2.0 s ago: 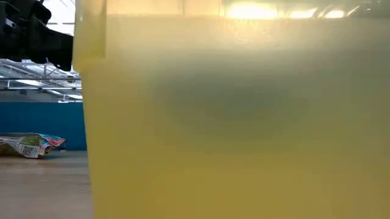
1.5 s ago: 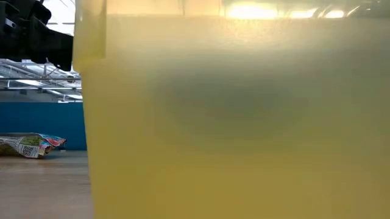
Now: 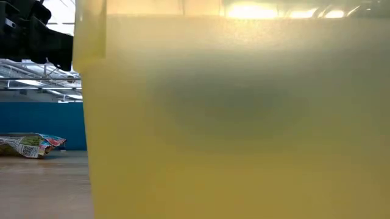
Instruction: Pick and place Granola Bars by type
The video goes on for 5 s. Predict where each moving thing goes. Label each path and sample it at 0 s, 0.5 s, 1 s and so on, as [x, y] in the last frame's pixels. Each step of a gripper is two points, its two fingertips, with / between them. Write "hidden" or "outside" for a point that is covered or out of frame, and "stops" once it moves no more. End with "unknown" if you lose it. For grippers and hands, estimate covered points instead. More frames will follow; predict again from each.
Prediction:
robot's right gripper: [299, 78]/[299, 78] [299, 78]/[299, 78] [298, 79]/[298, 79] [297, 81]/[296, 81] [297, 81]/[296, 81] [296, 73]/[296, 73] [296, 59]/[296, 60] [309, 26]/[309, 26] outside outside outside

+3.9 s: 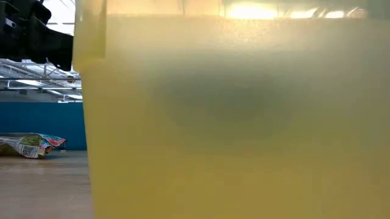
robot's right gripper: [378, 74]/[378, 74] outside outside outside outside [322, 61]/[322, 61] [292, 51]/[292, 51] [287, 32]/[287, 32] [307, 61]/[307, 61] [292, 99]/[292, 99] [291, 106]/[291, 106]

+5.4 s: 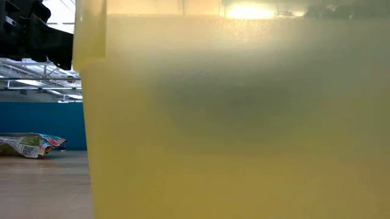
robot's right gripper: [290, 105]/[290, 105] [289, 102]/[292, 102] [288, 102]/[293, 102] [271, 61]/[269, 69] outside outside outside outside outside outside outside

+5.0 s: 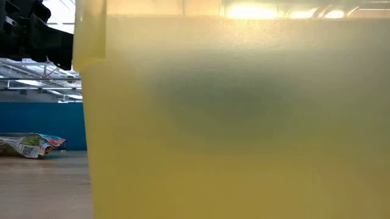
robot's right gripper: outside outside outside outside outside [379, 59]/[379, 59] [384, 47]/[384, 47] outside [329, 2]/[329, 2] [299, 28]/[299, 28] [310, 52]/[310, 52]

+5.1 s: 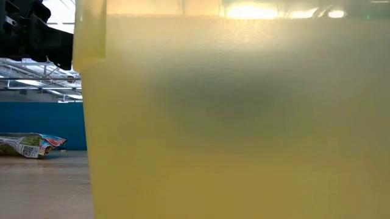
robot's right gripper: [315, 52]/[315, 52] [320, 33]/[320, 33] [320, 15]/[320, 15] [298, 3]/[298, 3] [258, 18]/[258, 18] [298, 70]/[298, 70] [321, 109]/[321, 109] [319, 111]/[319, 111] [317, 111]/[318, 111] [296, 102]/[299, 104] [301, 44]/[300, 44]

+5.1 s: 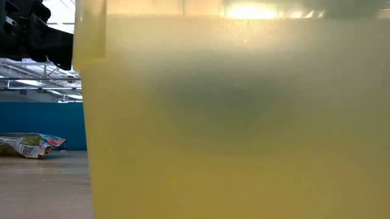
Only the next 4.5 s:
robot's right gripper: [334, 38]/[334, 38] outside outside outside outside outside outside outside outside [382, 27]/[381, 28]

